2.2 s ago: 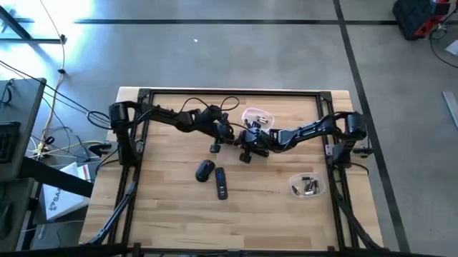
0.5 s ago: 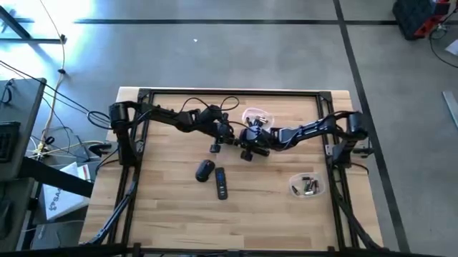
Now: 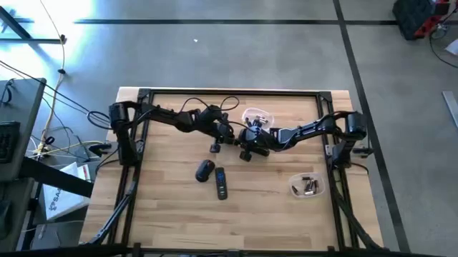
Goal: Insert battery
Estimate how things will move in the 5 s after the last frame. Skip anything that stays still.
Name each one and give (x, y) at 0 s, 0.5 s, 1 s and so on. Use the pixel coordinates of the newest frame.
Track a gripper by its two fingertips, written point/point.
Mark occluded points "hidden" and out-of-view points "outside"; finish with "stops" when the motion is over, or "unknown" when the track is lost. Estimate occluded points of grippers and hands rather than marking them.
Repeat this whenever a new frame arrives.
left gripper: (230, 143)/(233, 138) (230, 143)/(233, 138) (230, 143)/(233, 138) (230, 143)/(233, 138) (230, 143)/(233, 138) (230, 143)/(233, 138) (228, 139)/(231, 133) (218, 130)/(220, 124) (203, 120)/(204, 114) (191, 123)/(191, 117) (187, 135)/(187, 129)
right gripper: (235, 143)/(235, 141) (235, 143)/(235, 141) (234, 143)/(235, 141) (234, 143)/(235, 141) (234, 143)/(235, 141) (235, 141)/(236, 139) (245, 133)/(246, 132) (261, 130)/(262, 129) (277, 134)/(278, 132) (287, 137)/(287, 135) (289, 144)/(289, 142)

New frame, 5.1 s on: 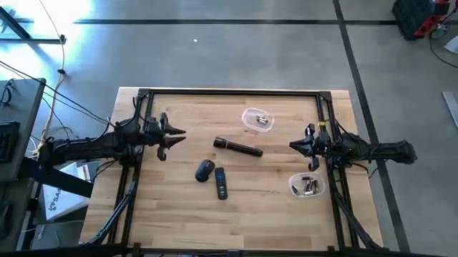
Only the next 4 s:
left gripper: (186, 138)/(186, 131) (182, 141)/(182, 135) (179, 144)/(179, 137) stops

